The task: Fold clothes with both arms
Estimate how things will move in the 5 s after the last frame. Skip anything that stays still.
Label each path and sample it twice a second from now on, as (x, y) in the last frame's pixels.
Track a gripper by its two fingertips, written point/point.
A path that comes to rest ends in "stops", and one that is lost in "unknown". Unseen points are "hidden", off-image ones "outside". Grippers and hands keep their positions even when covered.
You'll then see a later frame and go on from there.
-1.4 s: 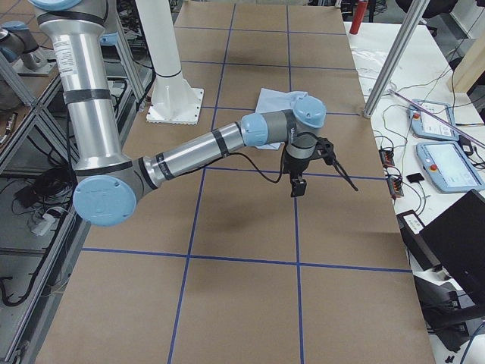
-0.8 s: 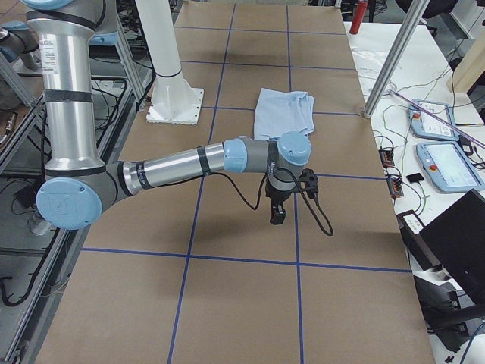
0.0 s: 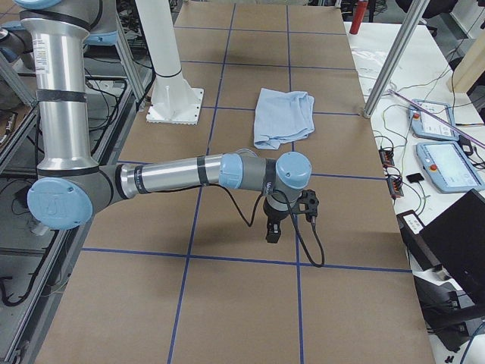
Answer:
robot's right gripper: (269, 212)/(269, 238) (267, 220)/(264, 247) (268, 226)/(266, 254) (273, 230)/(271, 257) (274, 231)/(271, 258) (274, 231)/(271, 258) (276, 230)/(272, 256) (276, 229)/(272, 256) (275, 226)/(271, 253) (273, 229)/(269, 255) (273, 229)/(269, 256)

